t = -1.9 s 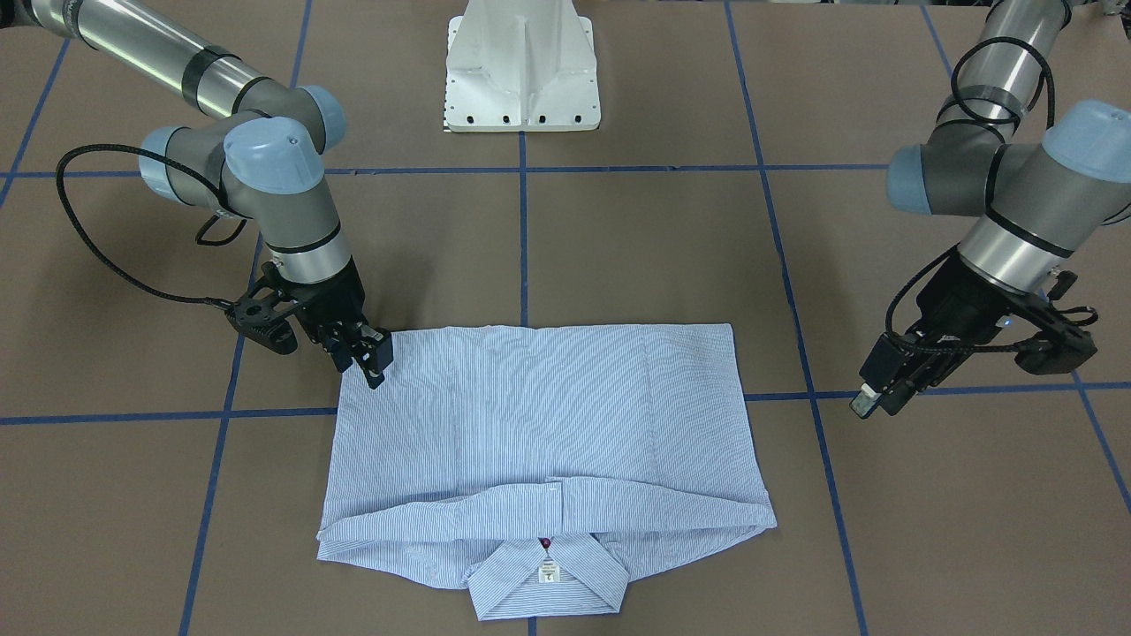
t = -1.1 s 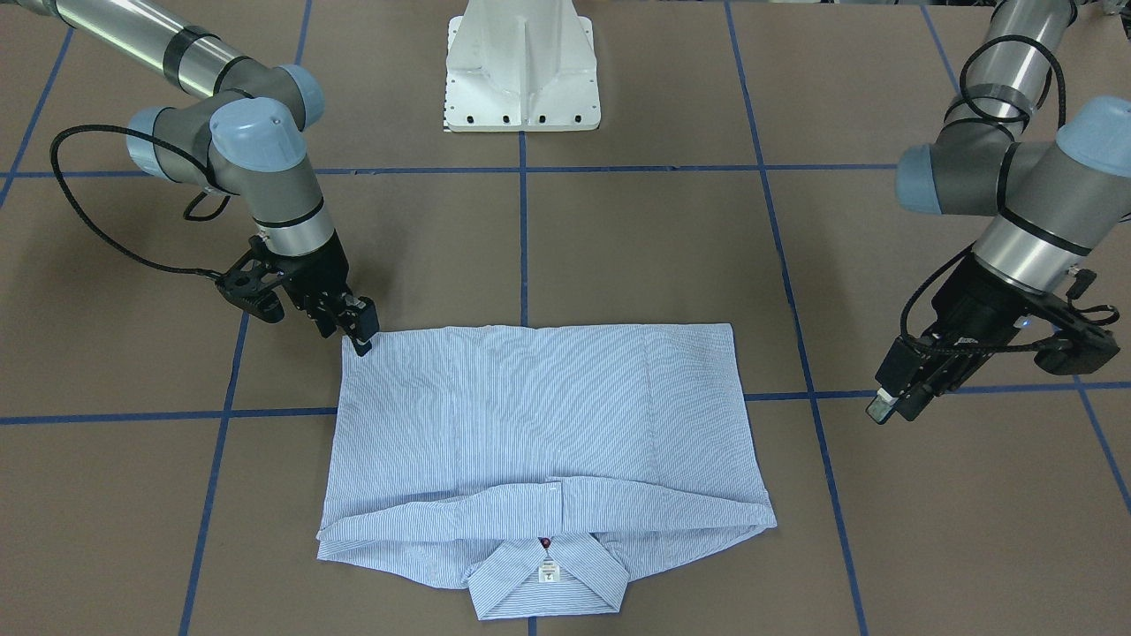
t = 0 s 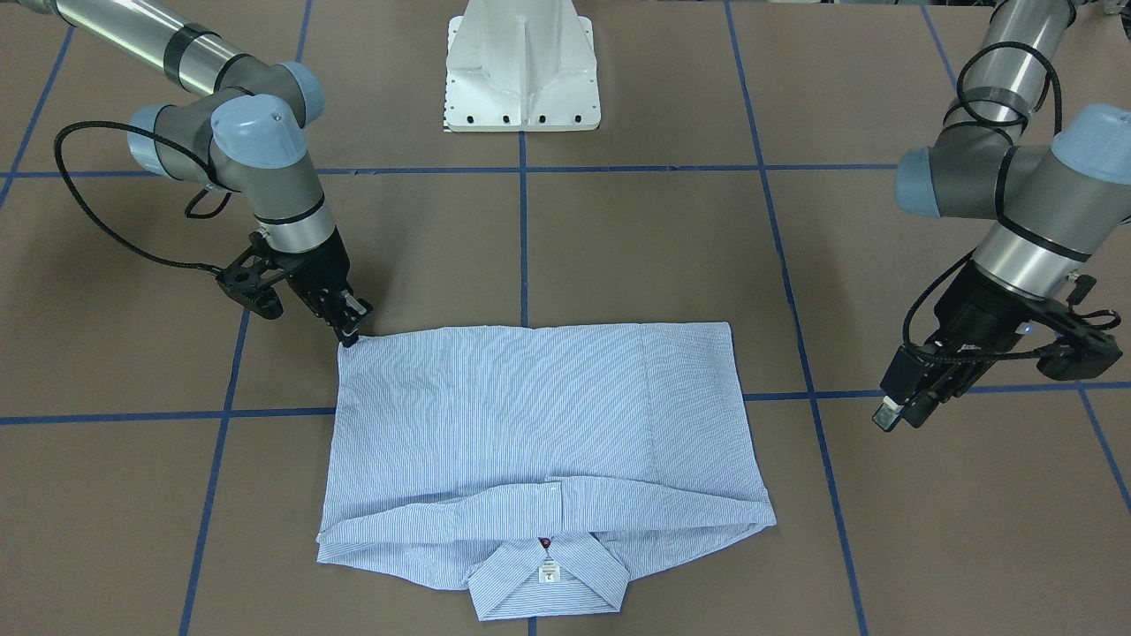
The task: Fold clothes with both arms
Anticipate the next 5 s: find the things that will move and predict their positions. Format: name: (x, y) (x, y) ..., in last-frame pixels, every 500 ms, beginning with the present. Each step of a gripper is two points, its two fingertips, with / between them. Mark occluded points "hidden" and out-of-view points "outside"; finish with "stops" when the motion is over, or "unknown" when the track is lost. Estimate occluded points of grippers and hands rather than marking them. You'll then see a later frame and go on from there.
light blue striped shirt: (546, 456) (511, 388) (476, 320) (459, 288) (459, 288) (459, 288) (459, 288) (459, 288) (463, 292) (476, 306) (489, 319)
robot's left gripper: (908, 424)/(881, 427) (906, 423)/(877, 425) (837, 378)/(808, 376) (758, 336)/(728, 332) (692, 311)/(662, 316) (673, 301)/(643, 310) (666, 300)/(637, 309) (662, 304)/(638, 312) (661, 307)/(646, 312) (654, 311)/(653, 311) (675, 368)/(674, 368)
robot's right gripper: (351, 343)/(350, 343) (330, 260)/(329, 260) (382, 132)/(381, 132) (401, 60)/(387, 57) (399, 100)/(355, 86) (392, 157)/(350, 140) (386, 172)/(345, 153) (385, 177)/(344, 157) stops

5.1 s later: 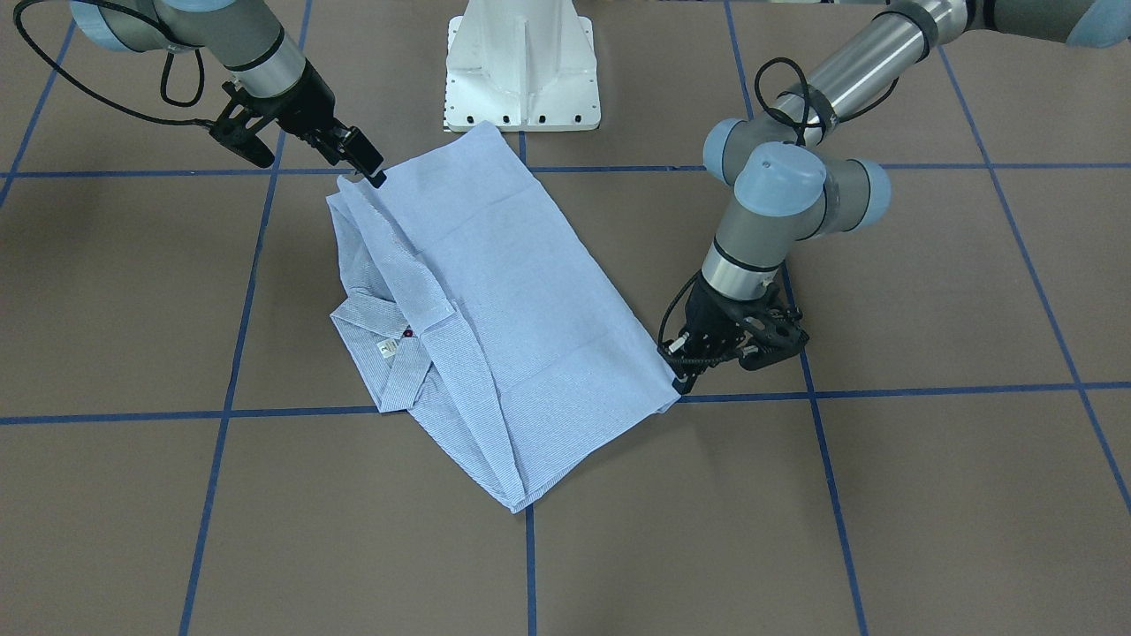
light blue striped shirt: (491, 322) (511, 356) (520, 376) (524, 386) stops
robot's left gripper: (679, 388)/(678, 388) (664, 499)/(664, 499) (642, 540)/(642, 541) (683, 561)/(664, 567) (775, 521)/(737, 529) (853, 472)/(817, 476) (879, 446)/(845, 448) stops
robot's right gripper: (381, 184)/(340, 163) (373, 192)/(334, 170) (379, 200)/(339, 179) (417, 222)/(377, 203) (478, 218)/(430, 202) (493, 206)/(457, 205) (508, 226)/(508, 226) (487, 230)/(487, 230) (472, 227)/(472, 227) (455, 230)/(455, 230) (404, 231)/(404, 231)

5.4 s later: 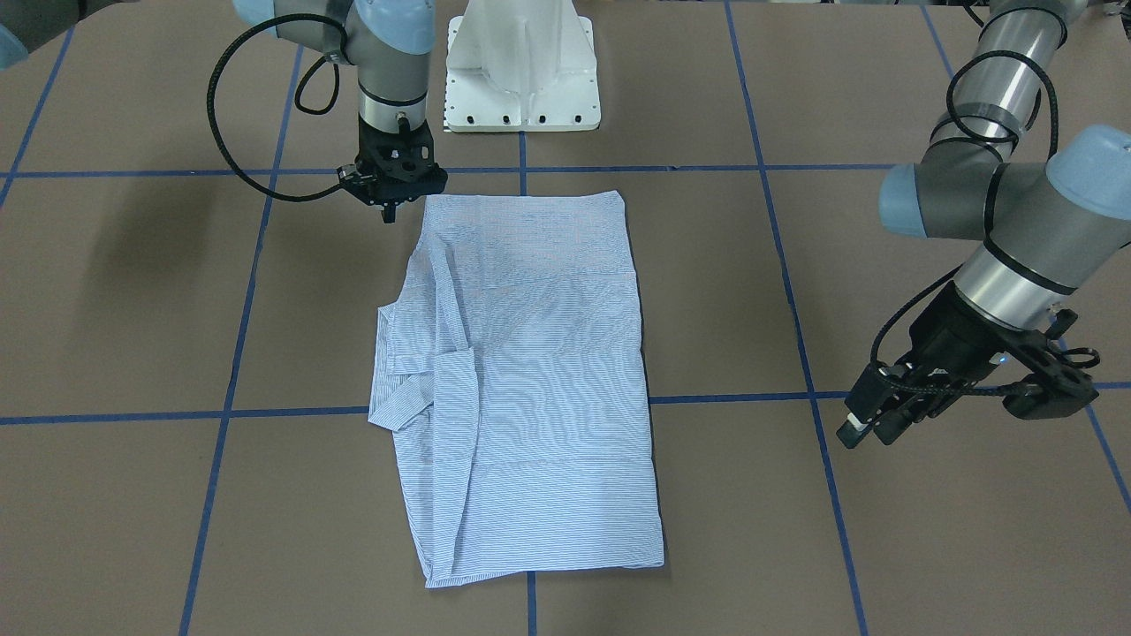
robot's left gripper: (879, 440)/(845, 442) (892, 431)/(858, 433) (935, 412)/(901, 411) stops
robot's right gripper: (390, 220)/(390, 220) (456, 244)/(456, 244) (471, 284)/(471, 284) (460, 295)/(460, 295) (458, 297)/(458, 297) (458, 299)/(458, 299) (447, 308)/(447, 308) (374, 298)/(374, 298) (370, 282)/(370, 282) (412, 246)/(411, 246) (446, 235)/(426, 224)

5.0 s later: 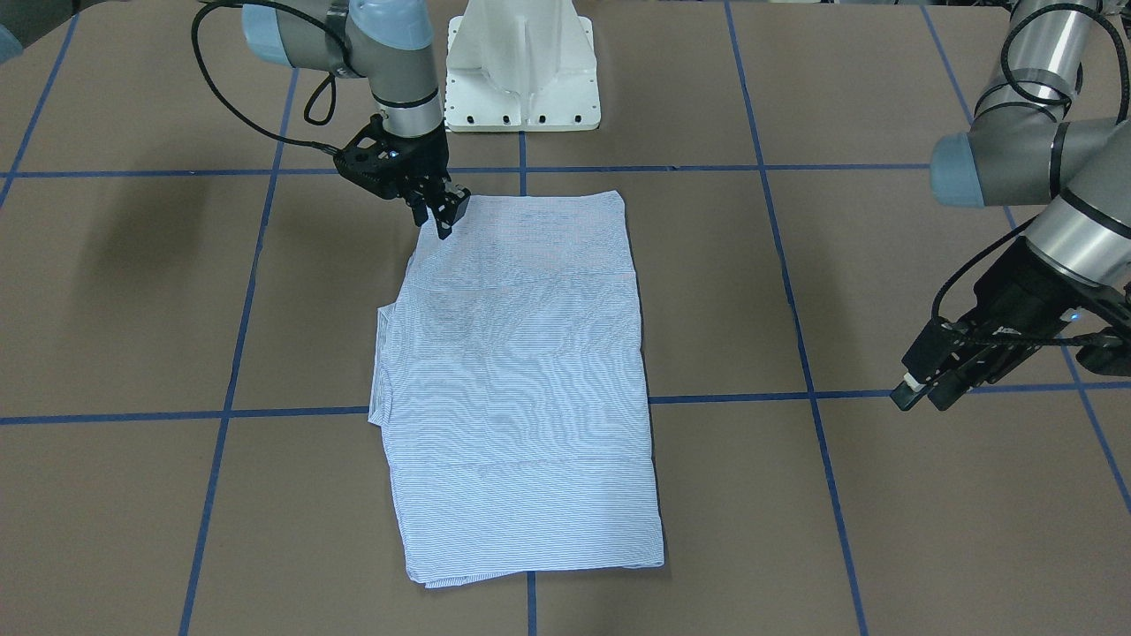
robot's left gripper: (934, 405)/(898, 404) (934, 402)/(899, 401) (935, 402)/(899, 401) (935, 401)/(899, 400) (934, 394)/(898, 394) (934, 390)/(898, 390) (936, 390)/(900, 390) (935, 390)/(899, 389) (931, 383)/(893, 385) (815, 323)/(788, 328) (697, 236)/(675, 242)
robot's right gripper: (443, 236)/(426, 226) (457, 226)/(422, 202) (455, 223)/(421, 199) (451, 230)/(420, 207) (453, 233)/(421, 209) (454, 233)/(427, 212) (446, 228)/(438, 222) (447, 222)/(446, 221) (447, 210)/(446, 209) (446, 201)/(444, 200) (443, 198)/(442, 197)

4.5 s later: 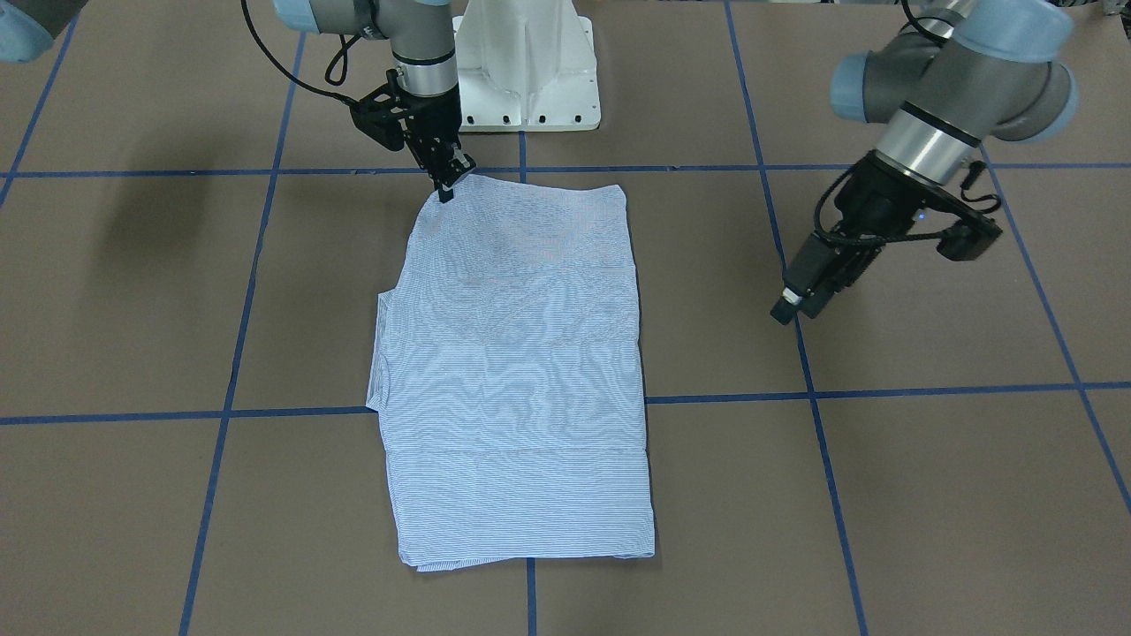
light blue striped shirt: (516, 376) (515, 374) (514, 371) (514, 371) (514, 371) (514, 371) (514, 371) (513, 362) (511, 349) (510, 330) (509, 315)
robot's left gripper: (805, 316)/(778, 321) (691, 230)/(669, 236) (638, 185)/(617, 196) (623, 172)/(602, 184) (622, 177)/(601, 188) (619, 179)/(600, 189) (610, 185)/(594, 193) (605, 188)/(605, 188) (596, 155)/(596, 155) (589, 101)/(588, 101) (606, 155)/(605, 155)
robot's right gripper: (446, 201)/(444, 200) (443, 198)/(441, 197) (441, 198)/(439, 197) (441, 197)/(439, 196) (440, 198)/(439, 197) (440, 198)/(438, 197) (439, 198)/(438, 197) (438, 198)/(437, 197) (431, 181)/(429, 180) (417, 137)/(416, 136) (411, 201)/(410, 200)

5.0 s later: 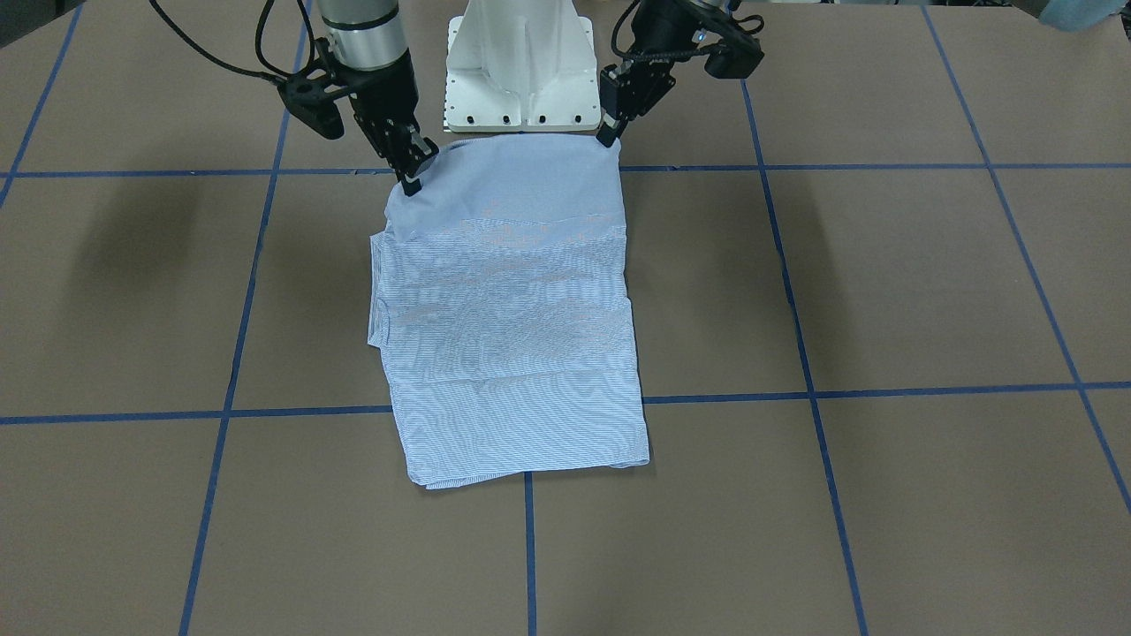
light blue striped shirt: (509, 313) (513, 340) (517, 367) (520, 381) (521, 388) stops
robot's left gripper: (603, 143)/(603, 143) (632, 262)/(631, 263) (637, 348)/(637, 348) (636, 396)/(635, 397) (642, 423)/(640, 423) (687, 448)/(660, 459) (683, 423)/(655, 431) (701, 354)/(687, 355) (837, 322)/(804, 313) (1049, 320)/(1003, 304) outside
robot's right gripper: (412, 190)/(411, 189) (411, 288)/(410, 287) (419, 362)/(417, 360) (424, 412)/(422, 410) (421, 438)/(417, 436) (426, 469)/(388, 451) (427, 461)/(363, 433) (370, 423)/(308, 399) (231, 420)/(159, 409) (27, 413)/outside outside

